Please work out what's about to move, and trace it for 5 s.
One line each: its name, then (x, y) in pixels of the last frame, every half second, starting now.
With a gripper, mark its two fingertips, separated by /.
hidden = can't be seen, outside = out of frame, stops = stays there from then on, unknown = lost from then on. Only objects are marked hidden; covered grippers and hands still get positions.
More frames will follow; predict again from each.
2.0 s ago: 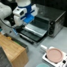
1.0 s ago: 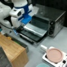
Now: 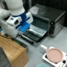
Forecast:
gripper: (21, 36)/(28, 30) (24, 42)/(31, 35) (32, 50)/(39, 42) (40, 60)/(46, 51) outside/(47, 58) outside/(47, 61) outside/(48, 63) outside/(47, 65) outside/(46, 66) outside/(45, 66) outside/(45, 66)

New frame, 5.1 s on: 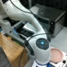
gripper: outside/(45, 66) outside outside outside outside outside/(45, 64) (45, 59)/(48, 55) (51, 51)/(54, 48) (52, 51)/(55, 48) (52, 53)/(55, 50) (53, 55)/(55, 52)

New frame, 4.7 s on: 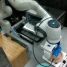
orange toy carrot: hidden hidden (55, 57) (55, 56) stops
gripper: (53, 54)/(55, 51) (54, 54)/(56, 51) (54, 54)/(58, 49) (54, 55)/(59, 48) (53, 55)/(58, 47) (49, 56)/(54, 48) (45, 63)/(49, 53) (45, 66)/(50, 57) outside/(49, 61) outside/(47, 66) outside

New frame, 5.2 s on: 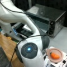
teal bowl: hidden hidden hidden hidden hidden hidden hidden (49, 65) (49, 62) (48, 56) (50, 49)
gripper: outside outside outside outside outside outside outside outside outside (43, 64)/(43, 64) (45, 56)/(45, 56)

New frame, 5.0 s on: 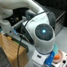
teal bowl: (50, 49) (48, 41) (44, 35) (39, 29) (38, 26) (37, 24) (34, 23) (32, 23) (33, 23) (34, 24) (34, 24)
gripper: (45, 56)/(45, 56) (43, 48)/(43, 47) (40, 37)/(40, 37) (35, 33)/(35, 33) (35, 31)/(36, 30) (35, 28)/(35, 28) (31, 26)/(31, 26) (28, 27)/(28, 26) (29, 27)/(30, 27) (31, 27)/(31, 27) (31, 27)/(31, 27)

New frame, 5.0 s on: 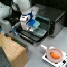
teal bowl: (34, 24) (35, 25) (36, 25) (36, 25) (36, 25) (35, 25) (34, 25) (34, 25) (34, 25) (34, 26) (33, 27)
gripper: (31, 27)/(31, 27) (32, 28)/(32, 28) (32, 28)/(33, 28) (32, 28)/(33, 28) (33, 28)/(33, 28) (32, 30)/(32, 29) (32, 30)/(32, 30) (32, 30)/(32, 30) (32, 30)/(32, 30) (32, 30)/(32, 30) (32, 32)/(32, 30)

